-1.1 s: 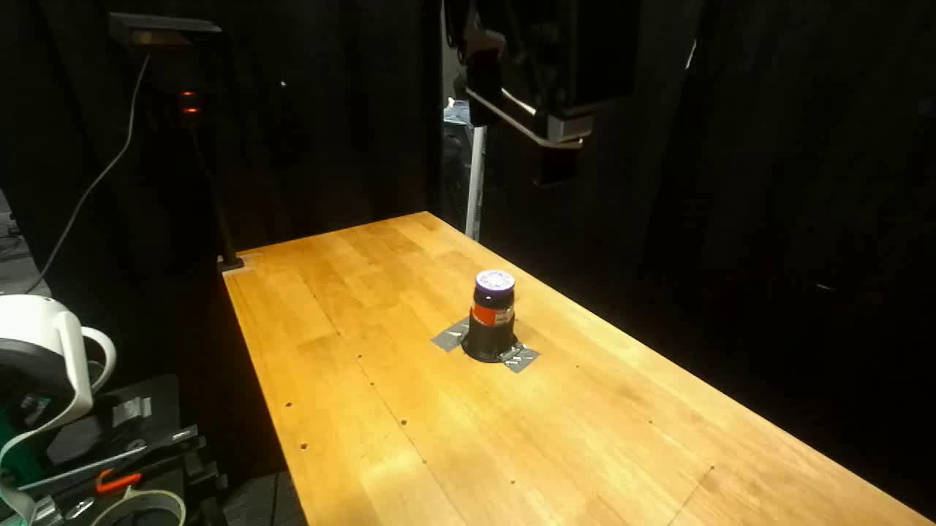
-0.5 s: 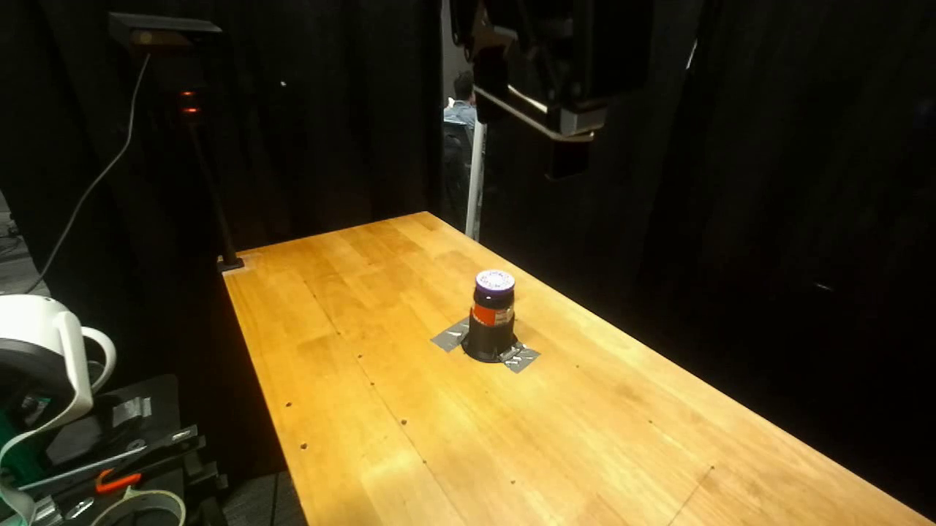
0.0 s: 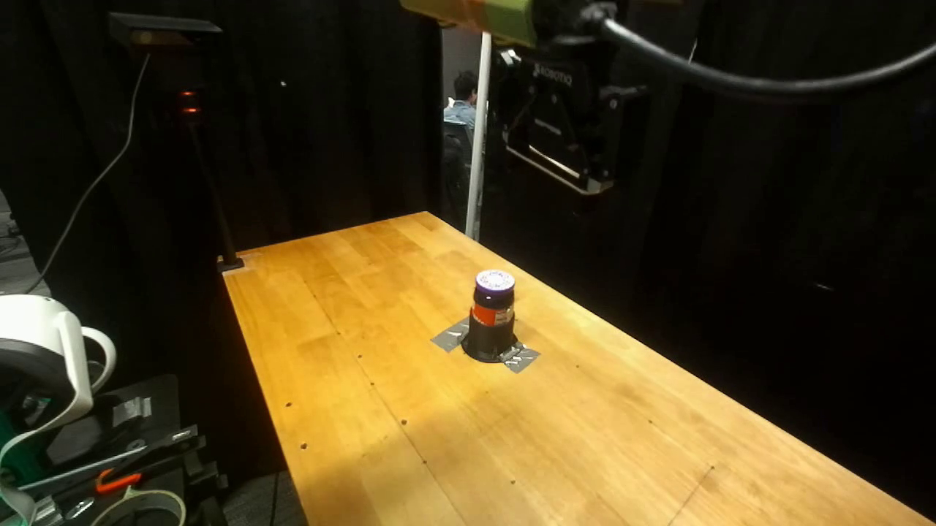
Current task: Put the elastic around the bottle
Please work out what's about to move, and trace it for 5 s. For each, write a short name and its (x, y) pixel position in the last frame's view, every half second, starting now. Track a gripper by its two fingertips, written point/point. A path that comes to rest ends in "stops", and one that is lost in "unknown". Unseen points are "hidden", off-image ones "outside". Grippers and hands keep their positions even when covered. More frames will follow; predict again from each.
thin beige elastic band: (557, 167) (556, 227) (540, 250) (523, 253) (520, 264) (513, 273) (513, 270) (511, 268) (500, 277) (496, 281) (484, 298)
gripper: (584, 215)/(521, 175) (578, 259)/(530, 228) (557, 284)/(519, 257) (533, 278)/(499, 254) (536, 292)/(501, 273) (529, 300)/(492, 282) (530, 296)/(493, 279) (529, 291)/(492, 275) (517, 302)/(478, 285) (518, 305)/(478, 287) (505, 321)/(463, 299)

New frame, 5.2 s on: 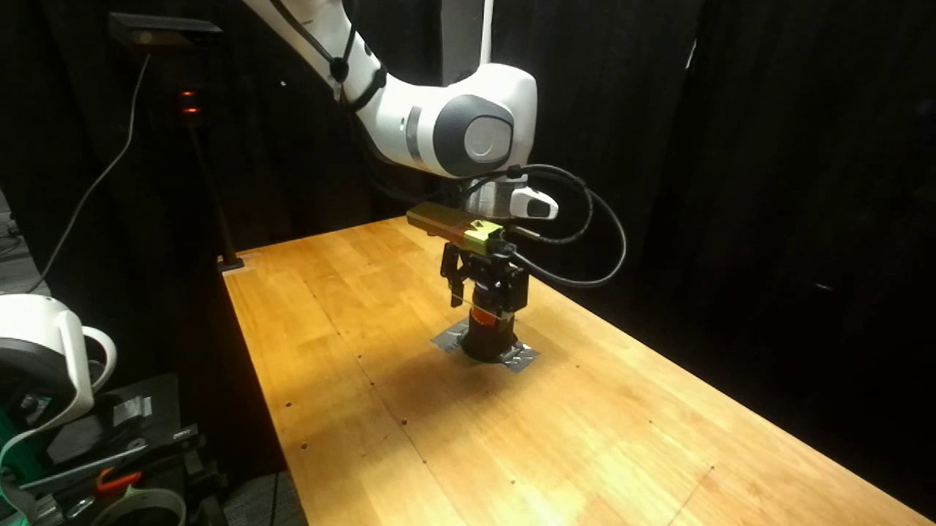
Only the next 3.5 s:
thin beige elastic band: (478, 305) (478, 316) (483, 305) (482, 297) (481, 289) (488, 284) (502, 287) (510, 291)
gripper: (499, 329)/(458, 307) (477, 330)/(458, 321) (471, 319)/(462, 316) (464, 312)/(455, 311) (474, 287)/(465, 288) (492, 271)/(483, 273) (521, 292)/(512, 292) (543, 323)/(531, 322)

